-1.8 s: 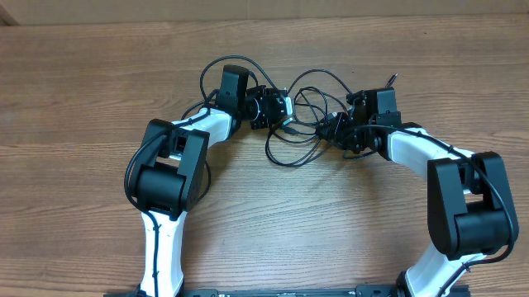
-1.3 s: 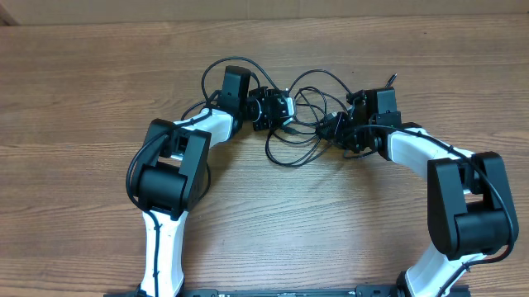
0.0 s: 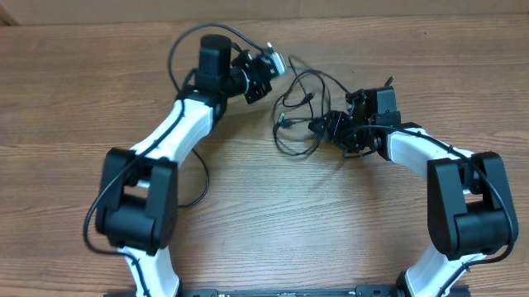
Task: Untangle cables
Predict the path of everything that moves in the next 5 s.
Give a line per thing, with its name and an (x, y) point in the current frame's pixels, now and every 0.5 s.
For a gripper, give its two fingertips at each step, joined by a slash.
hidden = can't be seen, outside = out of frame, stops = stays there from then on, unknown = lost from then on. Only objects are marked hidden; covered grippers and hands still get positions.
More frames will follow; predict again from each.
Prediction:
long black cable with silver plugs: (238, 122) (217, 130) (210, 164) (208, 164) (207, 165) (203, 159) (210, 165) (218, 175) (218, 177) (218, 177) (225, 167)
black cable with black plugs: (323, 101) (317, 96) (315, 97) (314, 99) (310, 100) (306, 104) (306, 108) (306, 112) stops
thin black cable: (301, 123) (295, 112) (294, 115) (295, 117) (294, 121) (295, 124) (302, 130) (309, 136) (309, 139) (309, 139) (304, 134)
robot's left gripper: (279, 67)/(279, 67) (252, 78)/(252, 79) (244, 117)/(244, 117) (246, 128)/(246, 128) (252, 132)/(252, 132) (239, 115)/(239, 115) outside (188, 44)/(211, 40) (240, 108)/(259, 111) (286, 112)/(300, 119) (286, 120)/(296, 126)
robot's right gripper: (311, 127)/(324, 135) (300, 123)/(313, 128) (294, 133)/(299, 131) (275, 135)/(289, 131) (254, 142)/(270, 129) (281, 119)/(281, 119) (325, 110)/(325, 110) (314, 109)/(332, 120) (332, 102)/(362, 118) (363, 112)/(395, 132) (358, 115)/(390, 135)

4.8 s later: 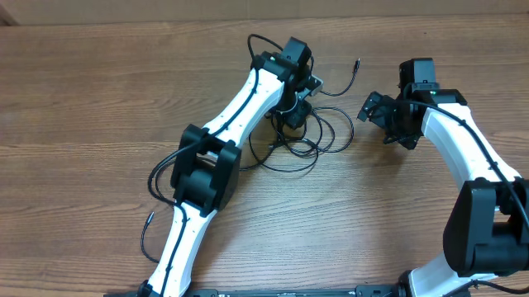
long black cable with silver plugs: (218, 177) (235, 152) (251, 128) (243, 88) (217, 76) (216, 93) (215, 111) (215, 116) (213, 116) (211, 102) (209, 82)
black cable with black plugs: (305, 116) (300, 108) (296, 100) (283, 88) (279, 86) stops
thin black cable: (309, 139) (296, 125) (283, 111) (265, 103) (261, 116) (261, 121) (261, 126) (261, 128) (261, 128) (258, 127) (253, 126)
robot's left gripper: (288, 116)/(301, 124) (288, 125)/(288, 125) (288, 17)/(288, 17) outside outside (168, 80)/(168, 80) (183, 131)/(189, 131) (194, 123)/(213, 122) (204, 125)/(205, 125) (200, 100)/(201, 100) (191, 84)/(192, 84)
robot's right gripper: (361, 116)/(393, 135) (351, 115)/(382, 135) (335, 113)/(361, 134) (327, 108)/(350, 130) (318, 112)/(342, 131) (294, 114)/(317, 125) (284, 114)/(308, 125) (280, 114)/(305, 124) (278, 111)/(308, 124) (275, 109)/(305, 123) (254, 100)/(280, 117)

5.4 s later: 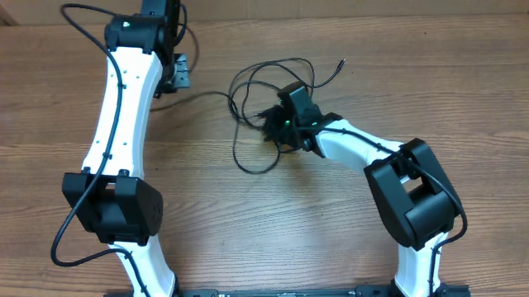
long black cable with silver plugs: (203, 86) (144, 111) (154, 101) (178, 97) (196, 99) (198, 106) (198, 110) (197, 113) (196, 113) (158, 88) (99, 85)
black cable with black plugs: (279, 86) (266, 92) (264, 92) (264, 92) (264, 92) (264, 92) (264, 92) (264, 92) (265, 91) (263, 91) (259, 91)
thin black cable: (255, 128) (251, 130) (246, 130) (240, 136) (237, 139) (237, 139) (237, 139) (239, 137) (244, 131) (247, 116) (265, 112)
robot's left gripper: (163, 88)/(164, 88) (88, 104)/(89, 103) (124, 93)/(126, 92) (157, 97)/(164, 96) (177, 99)/(192, 98) (183, 99)/(206, 98) (184, 103)/(209, 105) (185, 99)/(206, 107) (195, 102)/(196, 102) (123, 62)/(125, 62) (69, 75)/(69, 74)
robot's right gripper: (267, 126)/(268, 127) (348, 136)/(348, 136) (320, 116)/(334, 131) (256, 114)/(276, 125) (260, 117)/(263, 118) (267, 121)/(267, 121) (270, 123)/(270, 123) (270, 123)/(270, 123) (273, 124)/(273, 124) (284, 126)/(284, 126) (314, 124)/(314, 124)

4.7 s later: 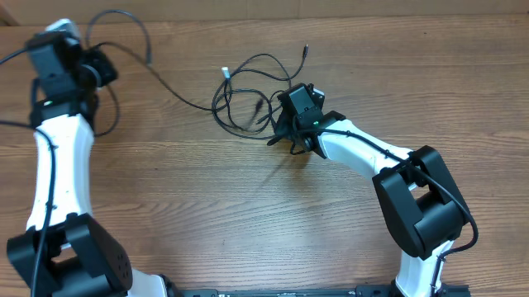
long black cable with silver plugs: (138, 76) (72, 91) (60, 104) (81, 118) (91, 125) stops
thin black cable: (250, 108) (274, 115) (289, 118) (292, 118) (290, 119) (288, 120) stops
robot's left gripper: (92, 60)/(93, 59) (52, 85)/(53, 84) (36, 82)/(37, 81) (82, 116)/(100, 95) (76, 116)/(102, 89) (120, 104)/(137, 81) (181, 103)/(181, 102) (205, 111)/(207, 111) (215, 128)/(220, 126) (240, 134)/(240, 134) (246, 135)/(246, 135)
robot's right gripper: (291, 126)/(291, 126) (331, 124)/(331, 124) (353, 124)/(353, 124) (351, 124)/(351, 124) (348, 123)/(349, 124) (335, 124)/(338, 126) (319, 125)/(327, 130) (313, 116)/(331, 128) (303, 119)/(327, 134) (303, 119)/(327, 133) (310, 126)/(310, 126)

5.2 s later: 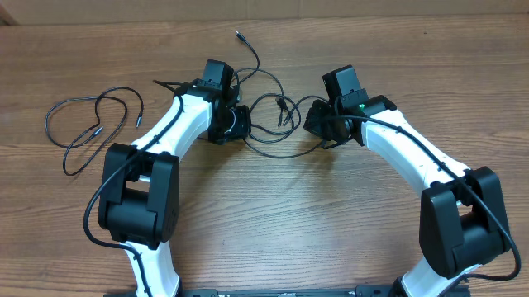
robot's left gripper: (246, 135)/(246, 134) (242, 138)/(242, 138) (236, 143)/(236, 143) (236, 142)/(237, 142) (237, 142)/(237, 142) (233, 138)/(233, 138) (224, 140)/(224, 140) (212, 141)/(222, 138) (208, 142)/(217, 139) (203, 142)/(214, 138) (201, 142)/(215, 137)
robot's right gripper: (310, 126)/(310, 126) (310, 125)/(310, 125) (310, 125)/(310, 125) (310, 125)/(310, 125) (309, 125)/(312, 126) (293, 123)/(302, 127) (275, 117)/(284, 121) (248, 115)/(260, 117) (235, 127)/(246, 127) (231, 129)/(243, 127) (236, 141)/(236, 141)

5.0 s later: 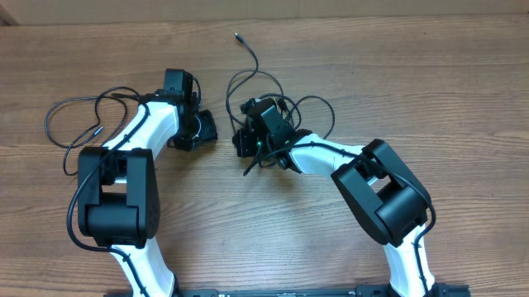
thin black cable: (285, 121) (280, 115) (280, 113) (303, 97) (327, 80) (373, 72) (428, 92) (442, 134) (439, 144) (431, 145) (427, 146)
robot's left gripper: (201, 142)/(215, 137) (211, 143)/(229, 136) (229, 133)/(245, 123) (248, 133)/(252, 132) (238, 129)/(242, 128) (237, 129)/(242, 127) (236, 129)/(242, 126) (236, 129)/(243, 126) stops
robot's right gripper: (236, 141)/(236, 141) (235, 121)/(235, 121) (237, 112)/(237, 112) (257, 90)/(257, 90) (320, 50)/(320, 50) (412, 26)/(412, 26) (525, 42)/(525, 42) (439, 87)/(439, 87) (416, 97)/(416, 97) (410, 99)/(428, 127) (384, 101)/(410, 126)

